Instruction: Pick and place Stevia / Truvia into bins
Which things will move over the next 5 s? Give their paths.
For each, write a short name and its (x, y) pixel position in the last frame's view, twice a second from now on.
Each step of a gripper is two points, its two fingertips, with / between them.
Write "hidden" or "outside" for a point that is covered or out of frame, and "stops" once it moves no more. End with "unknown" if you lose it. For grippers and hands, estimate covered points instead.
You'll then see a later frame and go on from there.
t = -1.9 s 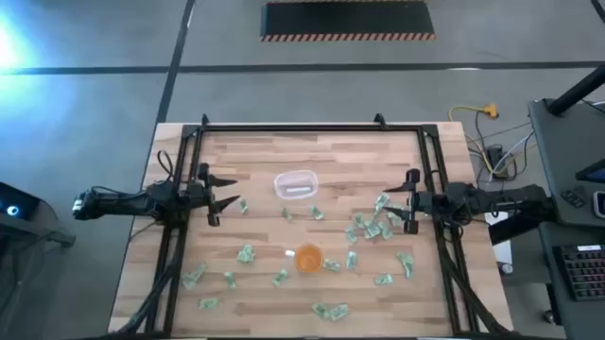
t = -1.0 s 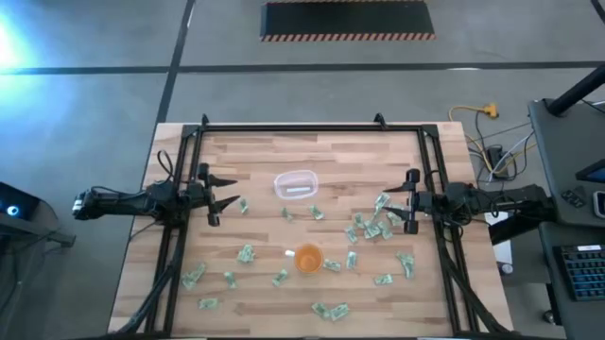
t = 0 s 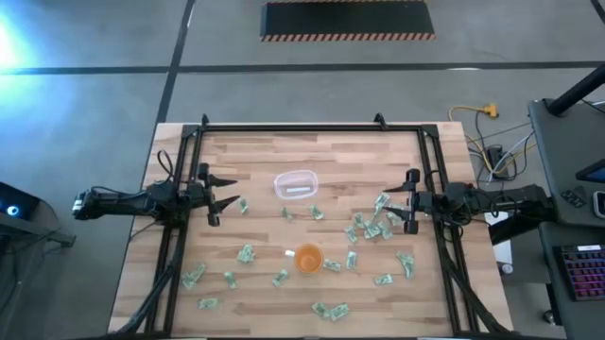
robot's left gripper: (240, 185)/(242, 198) (240, 185)/(242, 198) (240, 185)/(242, 198) (240, 185)/(242, 198) (237, 182)/(239, 194) (239, 183)/(241, 195) (251, 187)/(254, 198) (240, 191)/(245, 202) (238, 193)/(243, 202) (240, 200)/(244, 207) (249, 203)/(249, 203)
robot's right gripper: (382, 207)/(382, 193) (382, 206)/(382, 192) (382, 207)/(382, 192) (384, 204)/(383, 191) (389, 199)/(388, 185) (386, 196)/(387, 182) (385, 191)/(388, 178) (380, 194)/(383, 181) stops

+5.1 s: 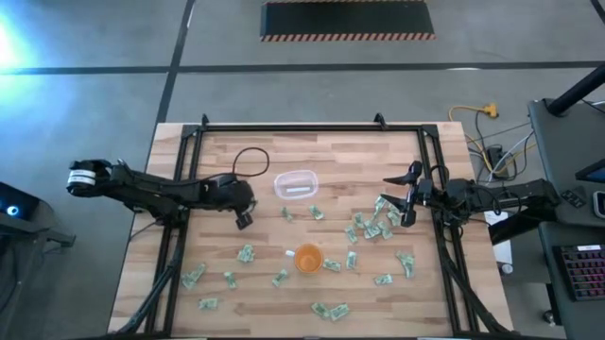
green sweetener packet: (251, 206) (277, 190) (294, 184) stops
green sweetener packet: (359, 220) (359, 220) (359, 220) (359, 220) (359, 220) (358, 220) (358, 222) (358, 223) (357, 221) (348, 211) (327, 189)
robot's left gripper: (255, 201)/(255, 201) (280, 179)/(280, 179) (291, 179)/(291, 179) (283, 173)/(286, 182) (277, 175)/(280, 184) stops
robot's right gripper: (380, 194)/(382, 181) (380, 194)/(382, 181) (380, 195)/(382, 182) (375, 198)/(378, 186) (367, 214)/(370, 203) (359, 218)/(362, 207) (358, 215)/(361, 204) (357, 225)/(359, 214) (354, 227)/(356, 216) (353, 217)/(353, 217) (326, 189)/(326, 189)

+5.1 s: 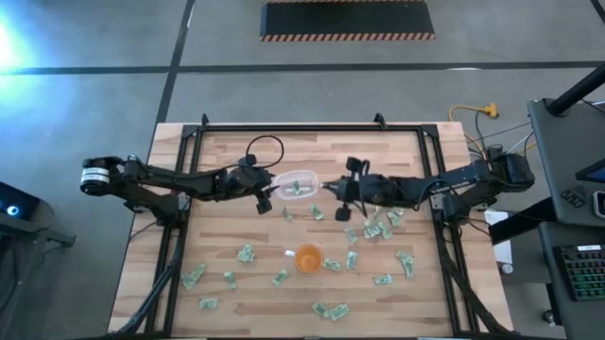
green sweetener packet: (323, 185) (308, 177) (305, 179) stops
robot's left gripper: (275, 177)/(278, 185) (274, 178)/(277, 187) (273, 179)/(276, 188) (272, 193)/(274, 202) (281, 209)/(281, 219) (288, 211)/(287, 220) (288, 211)/(286, 221) (290, 211)/(288, 220) (290, 212)/(288, 221) (288, 212)/(287, 221) (294, 214)/(292, 223)
robot's right gripper: (322, 183)/(322, 183) (304, 178)/(304, 178) (303, 178)/(303, 176) (308, 180)/(308, 171) (325, 187)/(325, 180) (334, 191)/(334, 184) stops

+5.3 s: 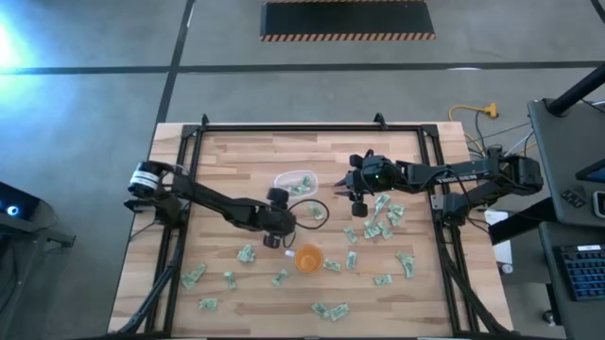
green sweetener packet: (317, 212) (317, 212) (317, 212) (317, 212) (317, 212) (317, 212) (317, 212) (319, 211) (321, 209) (323, 208) (320, 194)
robot's left gripper: (288, 211)/(287, 220) (287, 212)/(286, 221) (287, 220)/(286, 221) (285, 217)/(285, 217) (287, 185)/(287, 185) (289, 173)/(289, 175) (290, 171)/(292, 181) (280, 175)/(284, 186) (278, 168)/(283, 180) (286, 172)/(291, 183) (272, 194)/(275, 205)
robot's right gripper: (334, 193)/(334, 187) (334, 193)/(334, 187) (334, 192)/(334, 188) (334, 192)/(334, 188) (335, 193)/(334, 189) (329, 219)/(327, 213) (320, 217)/(318, 209) (317, 215)/(316, 208) (321, 211)/(320, 206) (327, 210)/(327, 210) (320, 194)/(320, 194)

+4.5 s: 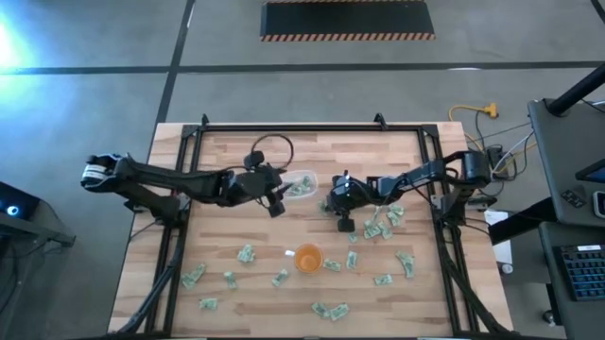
green sweetener packet: (323, 208) (320, 194) (300, 176) (302, 180) stops
robot's left gripper: (286, 172)/(291, 183) (272, 194)/(275, 205) (258, 219)/(260, 231) (253, 232)/(254, 244) (246, 246)/(247, 257) (245, 251)/(246, 256) (250, 251)/(250, 251) (249, 247)/(250, 255) (247, 249)/(248, 255) (247, 251)/(248, 254) (260, 236)/(260, 236)
robot's right gripper: (327, 210)/(327, 210) (320, 194)/(320, 194) (302, 178)/(302, 178) (305, 182)/(305, 174) (328, 194)/(327, 186) (348, 194)/(347, 187) (356, 193)/(356, 186) stops

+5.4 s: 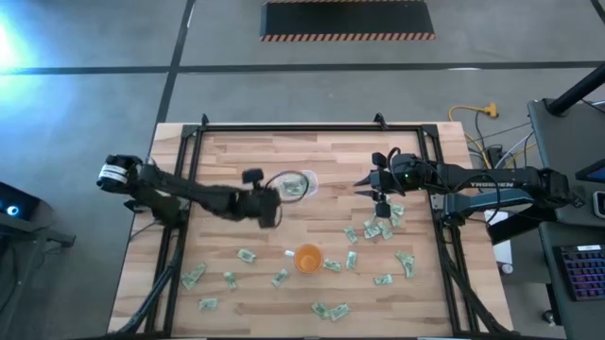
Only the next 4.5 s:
green sweetener packet: (351, 233) (351, 233) (351, 233) (351, 233) (350, 234) (349, 237) (351, 238) (346, 231) (324, 205) (302, 179)
robot's left gripper: (275, 190)/(275, 190) (286, 178)/(286, 179) (285, 174)/(287, 184) (285, 184)/(287, 194) (279, 191)/(281, 200) (278, 191)/(280, 201) (279, 191)/(281, 200) (280, 190)/(282, 200) (277, 191)/(280, 201) (271, 200)/(273, 210)
robot's right gripper: (354, 192)/(354, 187) (354, 192)/(354, 187) (358, 212)/(357, 205) (352, 231)/(350, 223) (349, 235)/(347, 228) (350, 240)/(348, 234) (354, 242)/(352, 234) (347, 232)/(347, 231) (318, 193)/(318, 193) (301, 178)/(301, 178)

